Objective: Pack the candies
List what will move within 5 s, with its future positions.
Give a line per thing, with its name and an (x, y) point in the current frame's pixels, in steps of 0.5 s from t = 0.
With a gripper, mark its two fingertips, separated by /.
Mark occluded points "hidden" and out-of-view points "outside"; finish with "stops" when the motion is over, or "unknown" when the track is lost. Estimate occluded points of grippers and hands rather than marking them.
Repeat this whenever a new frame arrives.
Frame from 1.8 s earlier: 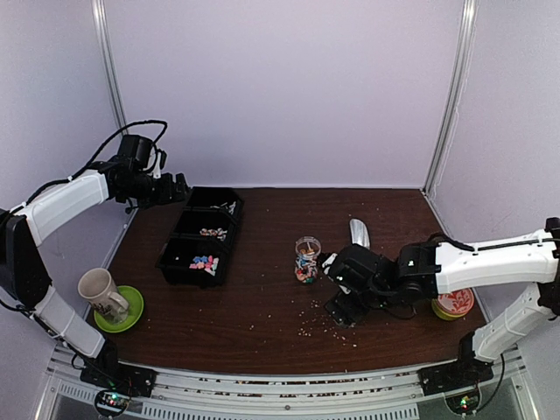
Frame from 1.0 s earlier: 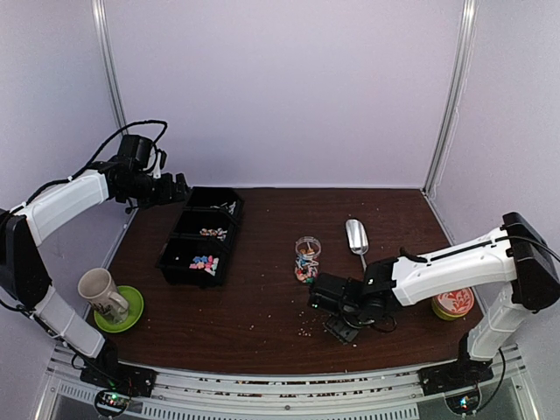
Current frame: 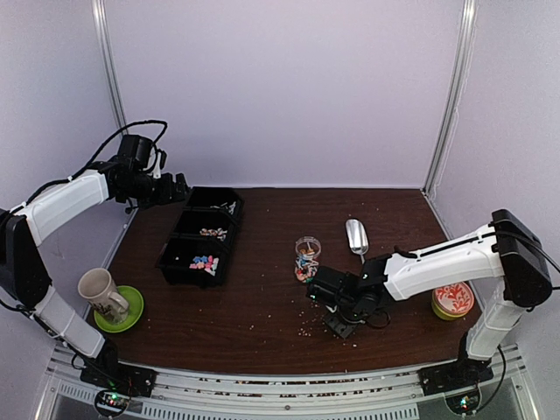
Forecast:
clear round jar lid: hidden hidden hidden (322, 285) (302, 288) (298, 296) (295, 308) (292, 317) (292, 319) (292, 319) (296, 310)
robot's left gripper: (161, 200)/(190, 194) (161, 200)/(190, 194) (166, 199)/(194, 193) (203, 177)/(226, 194) (234, 206)/(231, 253) (273, 257)/(258, 297) (283, 280)/(266, 313) (288, 295)/(274, 318) (288, 302)/(279, 318) (285, 309)/(280, 318) (288, 307)/(283, 316)
robot's right gripper: (336, 323)/(342, 317) (338, 322)/(338, 322) (332, 316)/(332, 316) (318, 294)/(318, 294) (303, 298)/(303, 298) (304, 306)/(304, 306) (302, 318)/(302, 318) (300, 325)/(300, 325) (300, 326)/(300, 326) (301, 326)/(301, 326) (311, 319)/(304, 307)

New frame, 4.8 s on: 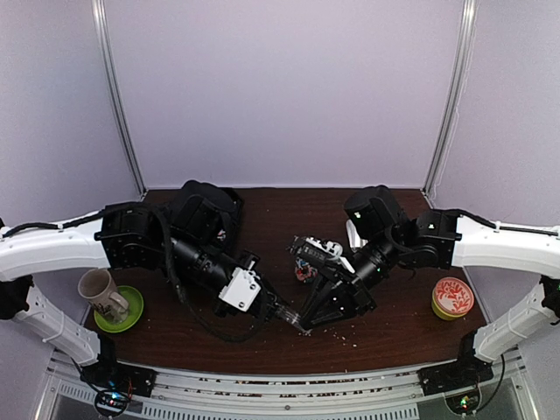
clear round jar lid: (292, 318) (301, 299) (311, 279) (319, 252) (324, 246) (326, 246) (327, 245) (326, 244) (326, 243) (326, 243) hidden
robot's left gripper: (286, 308)/(281, 316) (291, 302)/(287, 311) (300, 273)/(300, 280) (307, 245)/(310, 249) (310, 244)/(314, 246) (314, 239)/(317, 241) (315, 238)/(318, 239) (314, 236)/(318, 238) (313, 236)/(318, 237) (300, 229)/(318, 236) (272, 230)/(293, 250)
robot's right gripper: (303, 326)/(300, 322) (325, 297)/(321, 277) (336, 267)/(346, 245) (339, 266)/(359, 230) (323, 260)/(350, 220) (315, 261)/(341, 225) (316, 255)/(340, 224) (317, 253)/(336, 228) (317, 252)/(335, 227) (317, 252)/(336, 228) (337, 235)/(358, 215)

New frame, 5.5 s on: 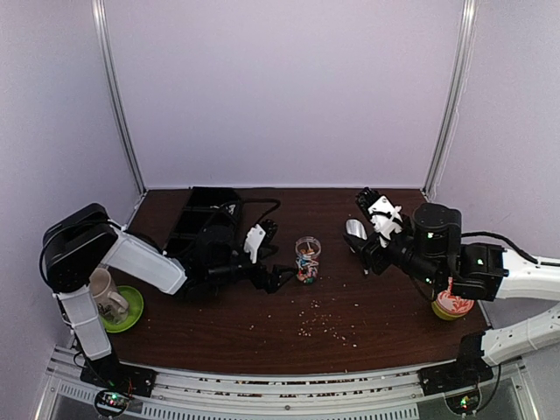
clear round jar lid: hidden (236, 261) (236, 261) (236, 261) (234, 261) (234, 261) (233, 260) (231, 262) (230, 262) (239, 267) (256, 276)
robot's left gripper: (278, 249)/(297, 270) (269, 219)/(295, 238) (244, 246)/(271, 257) (230, 246)/(258, 254) (220, 247)/(249, 255) (226, 251)/(254, 260) (226, 250)/(253, 260) (226, 247)/(253, 257) (223, 249)/(251, 259) (225, 257)/(249, 266) (229, 261)/(251, 270)
robot's right gripper: (345, 235)/(367, 216) (339, 243)/(363, 220) (338, 243)/(364, 219) (335, 245)/(362, 221) (334, 246)/(360, 221) (335, 247)/(361, 222) (335, 247)/(361, 222) (335, 248)/(361, 222) (335, 249)/(361, 223) (335, 246)/(361, 221) (336, 243)/(362, 217)

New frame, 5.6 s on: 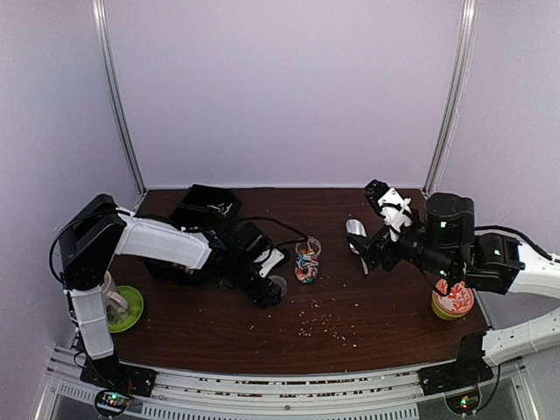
clear round jar lid: (276, 286) (286, 290) (292, 292) (292, 292) (292, 292) (292, 292) (292, 292) hidden hidden hidden hidden
clear jar of candies: (307, 260) (307, 260) (307, 260) (305, 259) (297, 257) (282, 255) (271, 253) stops
robot's left gripper: (262, 286)/(279, 302) (290, 292)/(304, 314) (271, 261)/(292, 287) (235, 226)/(263, 243) (218, 223)/(248, 238) (213, 227)/(244, 243) (209, 236)/(239, 251) (204, 236)/(236, 248) (196, 232)/(229, 243) stops
robot's right gripper: (348, 236)/(375, 210) (358, 232)/(388, 207) (357, 233)/(392, 214) (337, 256)/(370, 246) (306, 257)/(338, 249) (298, 257)/(329, 248) (282, 270)/(311, 257) (281, 293)/(309, 277) (278, 298)/(305, 281) (280, 299)/(304, 283) (281, 300)/(301, 286)

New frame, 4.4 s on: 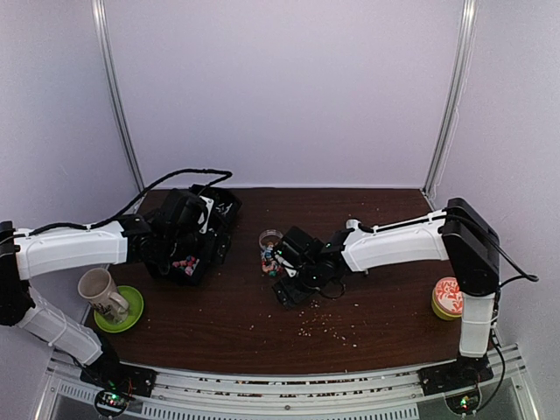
clear round jar lid: hidden hidden hidden hidden (321, 255) (342, 235) (349, 230) (351, 230) (350, 229) (340, 241) (328, 261)
clear jar of candies: (271, 253) (271, 253) (271, 253) (271, 253) (271, 253) (271, 253) (271, 253) (271, 253) (280, 258) (308, 281) (315, 287)
robot's left gripper: (196, 233)/(229, 244) (195, 233)/(228, 244) (195, 235)/(228, 245) (198, 240)/(231, 250) (220, 242)/(249, 252) (246, 260)/(269, 274) (255, 261)/(277, 278) (262, 252)/(283, 268) (278, 260)/(289, 275) (310, 281)/(315, 303) (311, 281)/(316, 309)
robot's right gripper: (280, 299)/(305, 283) (280, 300)/(302, 286) (281, 300)/(300, 287) (284, 293)/(303, 280) (306, 267)/(326, 255) (337, 238)/(359, 228) (342, 239)/(364, 229) (345, 238)/(366, 228) (345, 236)/(366, 225) (335, 248)/(354, 235) (323, 275)/(337, 257)

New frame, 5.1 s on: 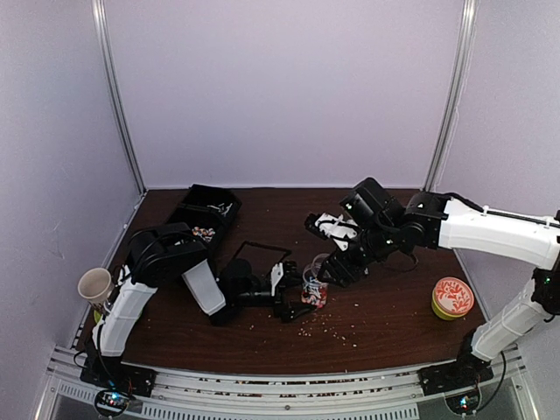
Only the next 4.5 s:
clear round jar lid: (325, 266) (319, 270) (315, 270) (314, 272) (314, 272) (313, 271) hidden hidden hidden hidden
robot's right gripper: (320, 277)/(334, 259) (316, 283)/(329, 264) (311, 279)/(325, 261) (311, 280)/(325, 262) (309, 280)/(324, 263) (307, 278)/(323, 262) stops

